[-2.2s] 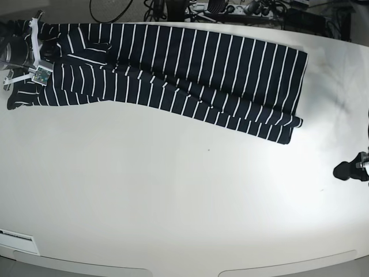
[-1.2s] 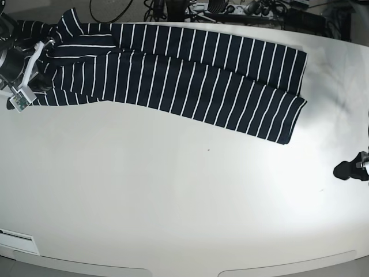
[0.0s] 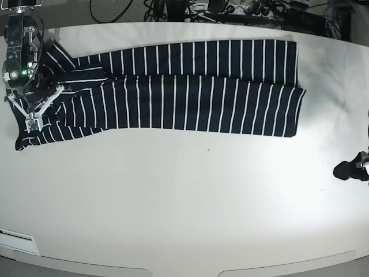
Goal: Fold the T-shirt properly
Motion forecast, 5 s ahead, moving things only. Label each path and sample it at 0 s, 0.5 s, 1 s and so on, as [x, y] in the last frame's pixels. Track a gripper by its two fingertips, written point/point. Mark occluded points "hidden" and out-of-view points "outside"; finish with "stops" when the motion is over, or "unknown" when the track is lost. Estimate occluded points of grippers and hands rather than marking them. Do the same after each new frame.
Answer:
navy striped T-shirt: [160, 89] [155, 90] [155, 91] [155, 91] [155, 91] [155, 91] [155, 91] [155, 91] [165, 92] [179, 95] [182, 104]
left gripper: [42, 113]/[46, 111] [37, 117]/[41, 116] [34, 117]/[39, 115] [27, 118]/[31, 116] [22, 118]/[26, 116] [22, 118]/[26, 115] [22, 118]/[26, 115] [18, 120]/[22, 118] [22, 128]/[26, 125] [37, 132]/[40, 130] [52, 121]/[56, 118]
right gripper: [334, 170]/[334, 174] [331, 171]/[331, 176] [347, 153]/[348, 157] [335, 129]/[336, 133] [315, 119]/[317, 123] [311, 115]/[312, 119] [292, 104]/[293, 109] [259, 98]/[260, 103] [265, 99]/[266, 104] [288, 106]/[289, 111] [288, 126]/[290, 130]

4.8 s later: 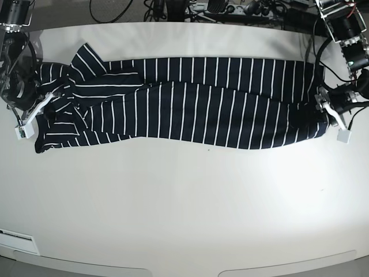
navy striped T-shirt: [182, 101] [182, 110] [173, 111] [172, 111] [193, 114] [189, 111] [183, 115] [168, 115] [152, 115] [141, 114] [141, 114]
right gripper: [289, 119]/[291, 123] [288, 136]/[289, 140] [266, 137]/[268, 142] [262, 138]/[265, 143] [318, 129]/[319, 133] [306, 128]/[307, 132] [288, 148]/[290, 152] [252, 146]/[254, 151] [212, 139]/[213, 144] [187, 135]/[188, 141] [186, 136]/[187, 141]

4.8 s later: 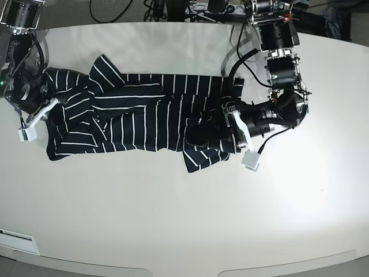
right gripper: [186, 136]/[187, 141] [186, 137]/[187, 143] [178, 131]/[179, 136] [170, 124]/[171, 129] [168, 117]/[169, 123] [169, 113]/[181, 128] [167, 117]/[187, 142] [170, 122]/[176, 135] [167, 122]/[169, 127] [198, 165]/[199, 170] [244, 151]/[246, 155]

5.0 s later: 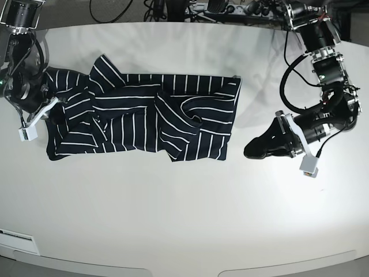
navy striped T-shirt: [141, 114] [136, 116] [122, 117] [119, 117] [118, 118] [120, 118] [131, 113] [101, 125] [97, 146] [117, 142] [140, 133]
left gripper: [59, 123]/[62, 120] [66, 126]/[69, 123] [58, 127]/[61, 123] [34, 125]/[36, 121] [37, 132]/[39, 128] [73, 135]/[76, 130] [77, 129]/[78, 125] [56, 147]/[59, 142] [67, 173]/[70, 169] [115, 166]/[117, 152] [169, 151]/[170, 123]
right gripper: [244, 151]/[246, 155] [244, 144]/[245, 148] [243, 143]/[244, 147] [243, 142]/[244, 147] [247, 142]/[248, 147] [246, 142]/[247, 147] [247, 142]/[248, 147] [247, 142]/[248, 147] [244, 134]/[245, 139] [241, 131]/[242, 136] [238, 130]/[240, 134]

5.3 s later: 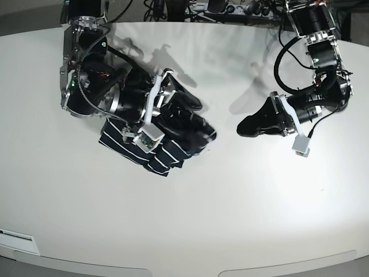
navy striped T-shirt: [155, 127] [162, 116] [167, 107] [161, 107] [151, 97] [154, 87] [155, 86] [161, 95] [167, 105] [169, 111] [165, 113]
left gripper: [202, 141]/[202, 106] [198, 163]/[199, 145] [192, 178]/[194, 175] [173, 166]/[176, 162] [138, 151]/[141, 147] [124, 165]/[127, 162] [122, 155]/[125, 152] [126, 138]/[128, 135] [130, 121]/[132, 117] [134, 108]/[135, 104] [129, 115]/[131, 111]
right gripper: [237, 129]/[238, 133] [227, 137]/[228, 141] [207, 132]/[208, 137] [166, 92]/[167, 98] [194, 108]/[195, 113] [176, 107]/[177, 112] [176, 83]/[176, 88] [187, 102]/[187, 107] [197, 121]/[198, 126] [192, 140]/[193, 144] [174, 161]/[175, 166]

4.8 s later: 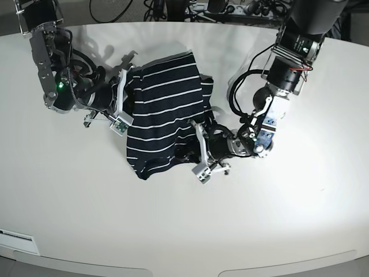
left gripper: [135, 104]/[137, 100] [119, 131]/[122, 128] [90, 124]/[92, 120] [64, 93]/[67, 89] [73, 35]/[74, 31] outside outside outside outside outside outside
right gripper: [175, 151]/[176, 156] [172, 177]/[173, 180] [187, 167]/[188, 171] [201, 124]/[201, 129] [217, 33]/[219, 38] outside outside outside outside outside outside

